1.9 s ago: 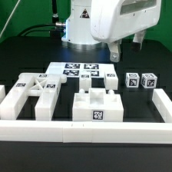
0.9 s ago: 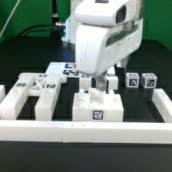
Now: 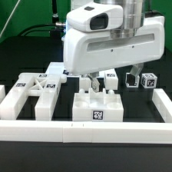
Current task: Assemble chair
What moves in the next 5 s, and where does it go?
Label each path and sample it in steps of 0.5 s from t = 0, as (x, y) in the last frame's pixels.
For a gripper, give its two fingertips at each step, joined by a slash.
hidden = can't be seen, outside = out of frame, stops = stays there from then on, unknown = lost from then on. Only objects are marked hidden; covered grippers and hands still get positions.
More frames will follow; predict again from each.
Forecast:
white chair seat: (98, 106) (98, 106) (98, 106) (98, 106) (95, 108) (94, 108) (117, 108) (127, 110) (132, 111) stops
gripper: (101, 90)/(129, 84) (104, 89)/(136, 86) (100, 99)/(131, 96) (98, 110)/(129, 107) (108, 109)/(120, 108) (114, 109)/(115, 109) (131, 108)/(132, 108) (154, 115)/(156, 114) (154, 114)/(156, 114) (137, 103)/(160, 101) (110, 75)/(140, 73)

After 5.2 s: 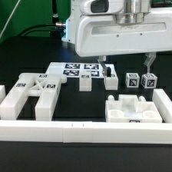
white chair leg: (111, 79) (111, 79) (111, 79) (111, 79) (111, 79) (111, 79) (111, 79) (111, 79) (112, 68) (114, 63) (117, 59)
gripper: (110, 76)/(141, 74) (97, 75)/(124, 74) (98, 74)/(126, 73) (98, 74)/(125, 74) (100, 76)/(126, 76) (99, 79)/(125, 79) (98, 82)/(123, 83) (106, 84)/(117, 84) (106, 75)/(118, 74) (108, 67)/(121, 65) (110, 63)/(124, 60)

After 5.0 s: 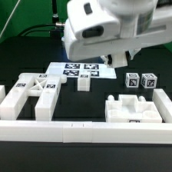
white chair leg: (117, 59) (121, 64) (127, 71) (135, 78) (141, 81) (149, 86) (155, 92) (156, 93) (158, 94) (160, 97) (159, 98)
gripper: (110, 63)/(124, 60) (111, 62)/(126, 59) (122, 65)/(137, 63) (121, 68)/(136, 67) (138, 69)/(153, 68) (142, 71)/(157, 70) (149, 77)/(163, 76) (149, 78)/(163, 78) (154, 81)/(168, 80) (154, 85)/(168, 84) (147, 88)/(170, 86)

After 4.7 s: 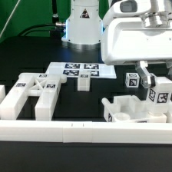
white chair seat: (133, 113) (133, 113) (133, 113) (133, 113) (133, 113) (133, 113) (133, 113) (133, 113) (133, 113) (137, 113) (142, 113)
gripper: (153, 86)/(167, 85) (144, 87)/outside (139, 73)/(170, 72) (138, 76)/(170, 74) (149, 80)/outside (143, 81)/outside (142, 81)/outside (142, 87)/outside (150, 88)/(164, 85) (150, 88)/(166, 87) (156, 87)/(170, 89)

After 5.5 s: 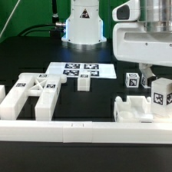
gripper: (156, 87)/(170, 90) (144, 88)/outside (144, 90)/outside (147, 92)/outside (153, 91)/(170, 87) (157, 91)/outside (157, 90)/outside (158, 89)/(170, 92) (145, 88)/outside (146, 89)/outside (148, 90)/outside

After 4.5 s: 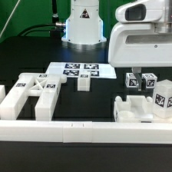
gripper: (146, 89)/outside (148, 90)/outside (154, 90)/outside (157, 88)/outside (159, 87)/outside (163, 86)/outside (154, 85)/outside (153, 85)/outside (153, 88)/outside (149, 90)/outside (158, 89)/outside

